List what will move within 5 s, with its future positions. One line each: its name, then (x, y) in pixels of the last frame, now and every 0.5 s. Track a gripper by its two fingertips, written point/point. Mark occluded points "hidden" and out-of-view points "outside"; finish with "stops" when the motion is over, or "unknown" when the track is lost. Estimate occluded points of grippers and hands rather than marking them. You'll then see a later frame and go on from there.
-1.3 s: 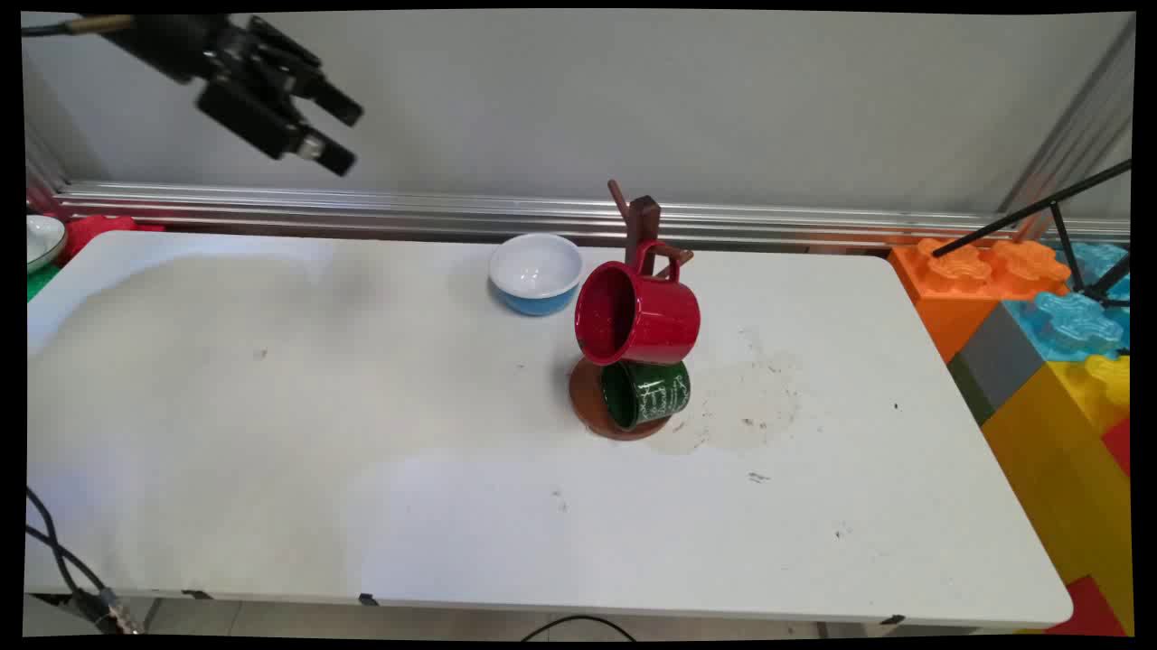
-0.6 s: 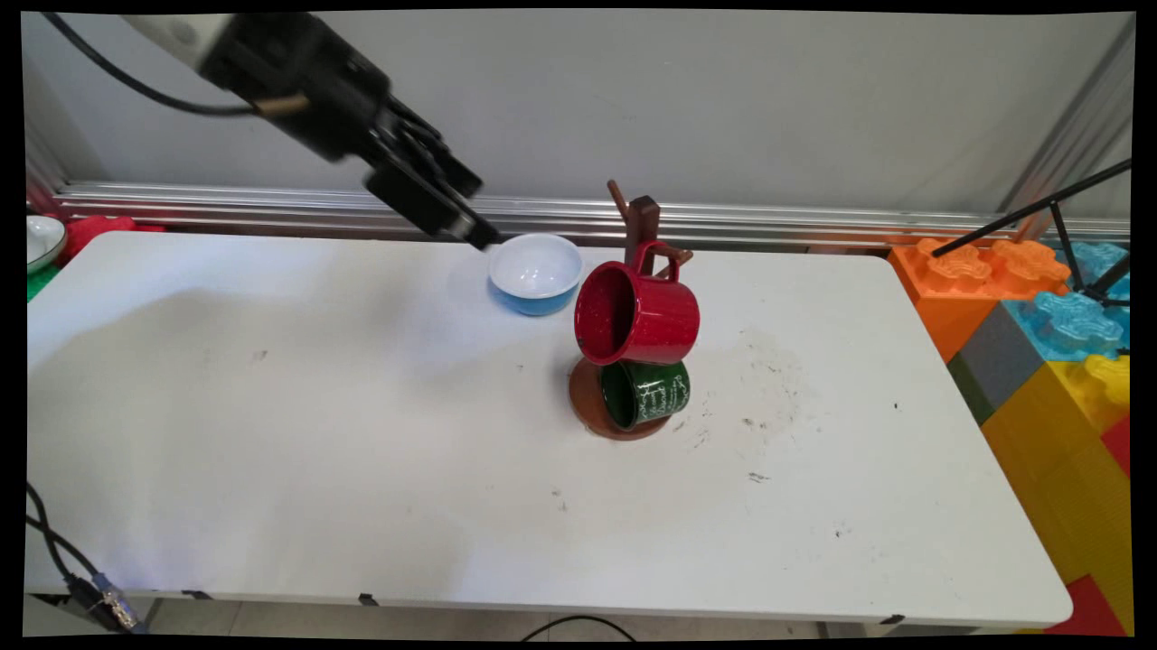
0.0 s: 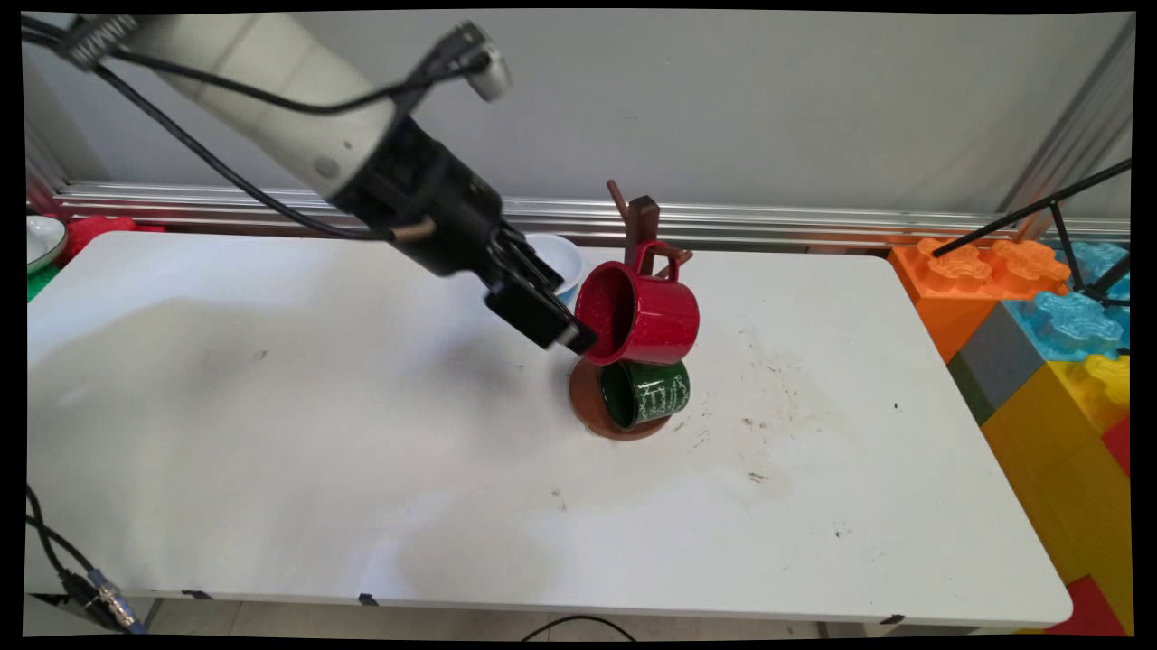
red mug: (638, 311) (638, 311) (638, 311) (638, 311) (638, 311) (653, 313) (671, 306) (653, 297) (613, 290) (574, 283) (515, 258)
black robot gripper: (589, 343)/(559, 283) (644, 376)/(618, 316) (687, 378)/(657, 317) (706, 371)/(671, 312) (711, 367)/(676, 309) (706, 354)/(688, 323) (715, 341)/(708, 327) (693, 336)/(689, 325) (647, 336)/(644, 324) (600, 336)/(598, 323) (528, 314)/(527, 305)

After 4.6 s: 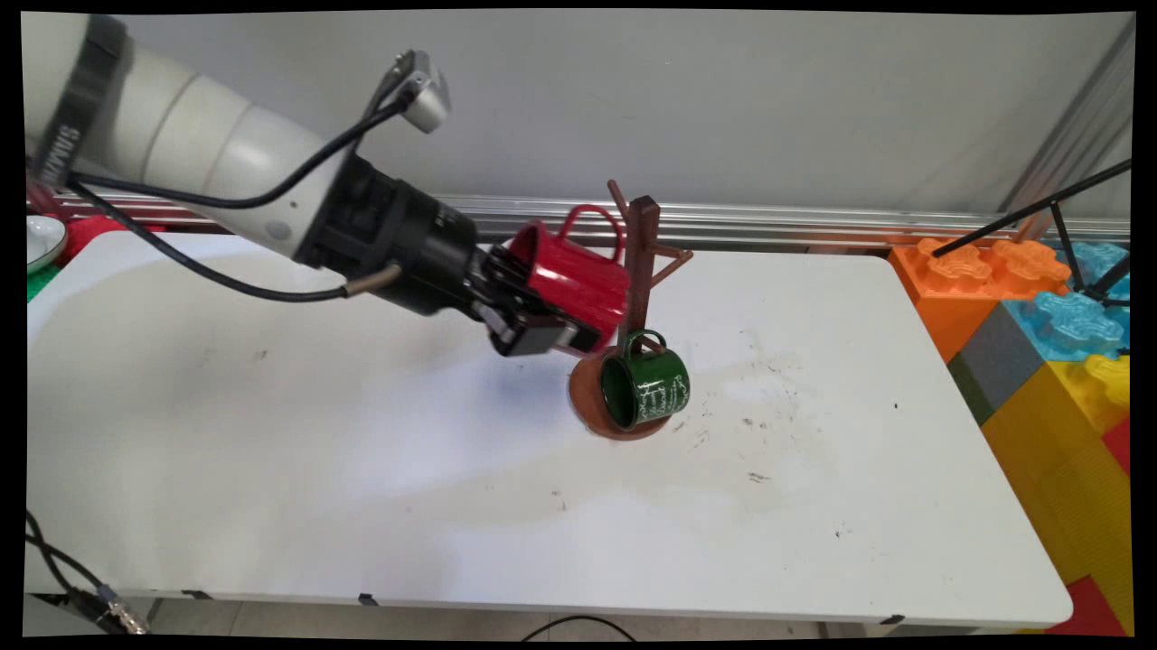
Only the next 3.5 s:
red mug: (566, 282) (503, 254) (463, 253) (451, 267) (457, 291) (463, 315) (471, 328) (475, 339)
black robot gripper: (591, 336)/(589, 323) (513, 310)/(513, 301) (462, 301)/(464, 294) (441, 314)/(445, 307) (448, 336)/(451, 328) (454, 357)/(458, 349) (462, 370)/(466, 362) (470, 379)/(474, 370)

